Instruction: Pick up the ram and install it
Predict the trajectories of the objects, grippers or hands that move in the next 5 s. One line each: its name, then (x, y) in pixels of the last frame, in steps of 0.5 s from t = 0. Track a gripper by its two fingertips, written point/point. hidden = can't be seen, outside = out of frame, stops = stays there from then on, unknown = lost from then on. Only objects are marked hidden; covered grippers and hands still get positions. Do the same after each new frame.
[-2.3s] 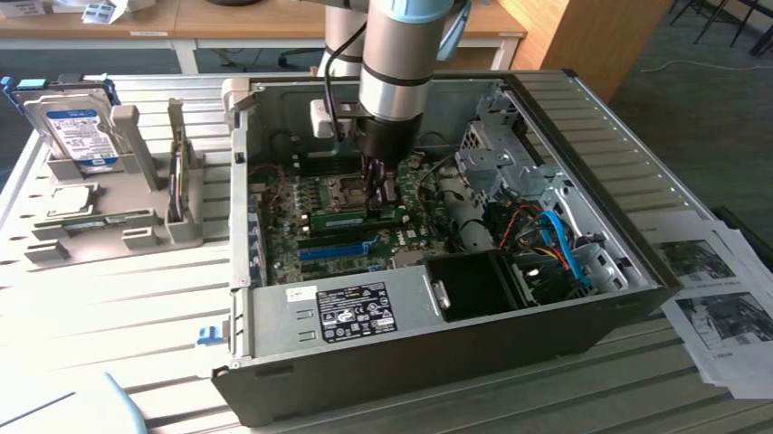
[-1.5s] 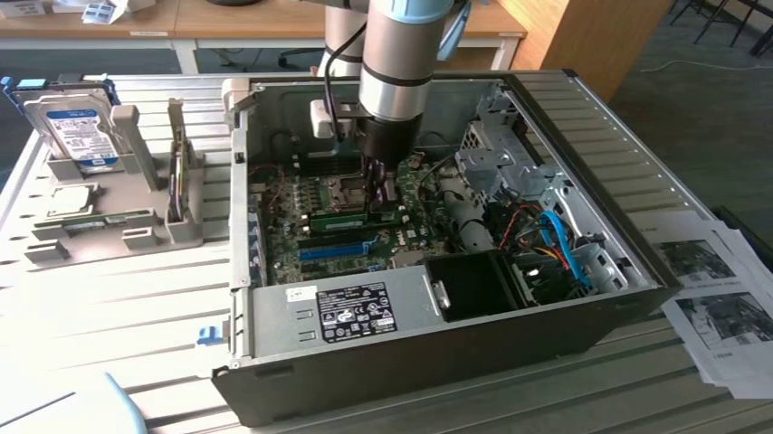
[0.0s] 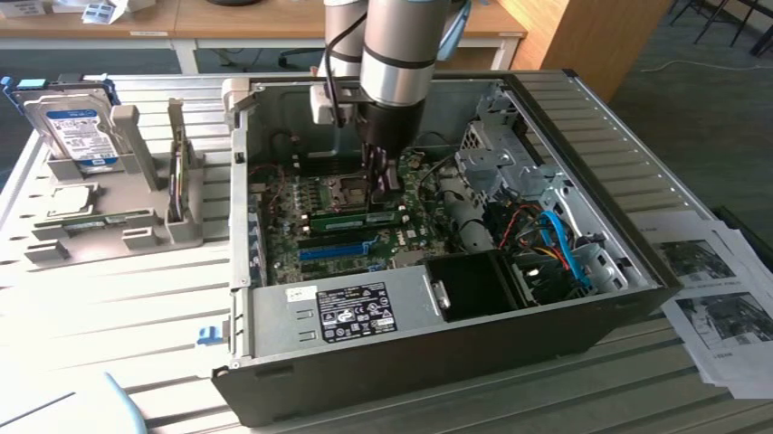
robot gripper: (367, 212)/(376, 211) (368, 205)/(376, 204) (368, 198)/(377, 197) (369, 192)/(377, 190) (369, 185)/(378, 184) (370, 178)/(378, 177) (372, 171)/(380, 170) (372, 168)/(381, 166) stops

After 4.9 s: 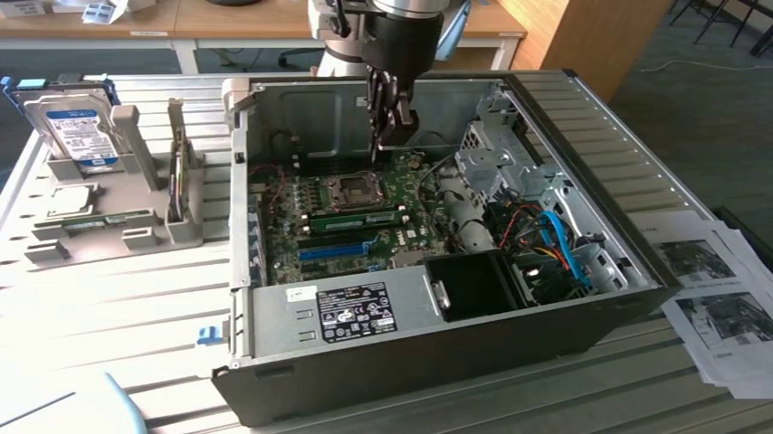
robot gripper: (372, 163)/(382, 162) (372, 161)/(382, 161) (372, 160)/(382, 160) (372, 159)/(382, 159) (372, 159)/(382, 159) (372, 158)/(382, 158) (372, 157)/(382, 157) (373, 157)/(382, 157) (377, 156)/(386, 156) (382, 156)/(392, 156) (386, 156)/(396, 156)

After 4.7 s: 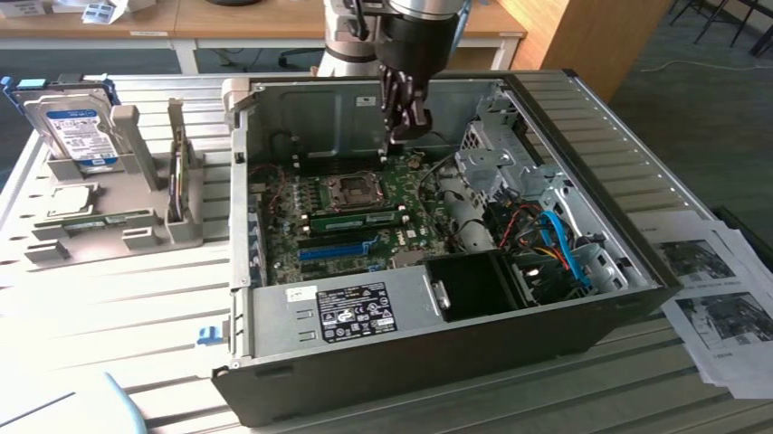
robot gripper: (385, 156)/(395, 156) (387, 156)/(397, 156) (388, 157)/(397, 157) (388, 160)/(397, 160) (386, 165)/(396, 165) (385, 169)/(395, 169) (385, 174)/(394, 173) (384, 178)/(394, 177) (384, 181)/(393, 180) (383, 185)/(392, 184) (383, 188)/(392, 187)

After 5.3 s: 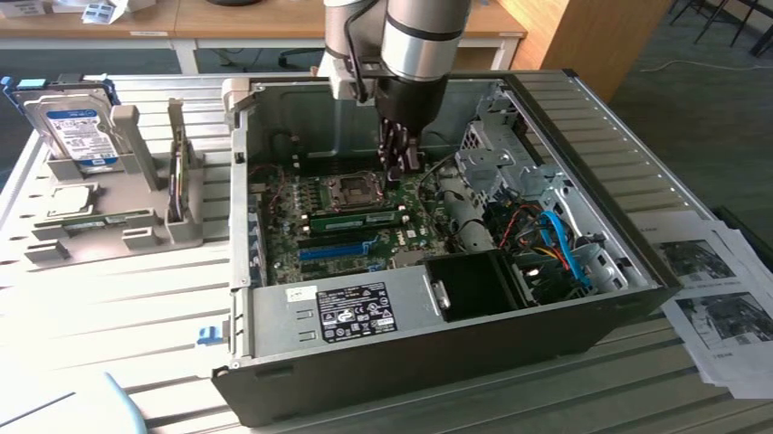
robot gripper: (383, 190)/(391, 189) (382, 194)/(391, 192) (382, 197)/(390, 195) (382, 199)/(390, 198) (382, 200)/(391, 199) (384, 200)/(392, 199) (387, 200)/(396, 199) stops

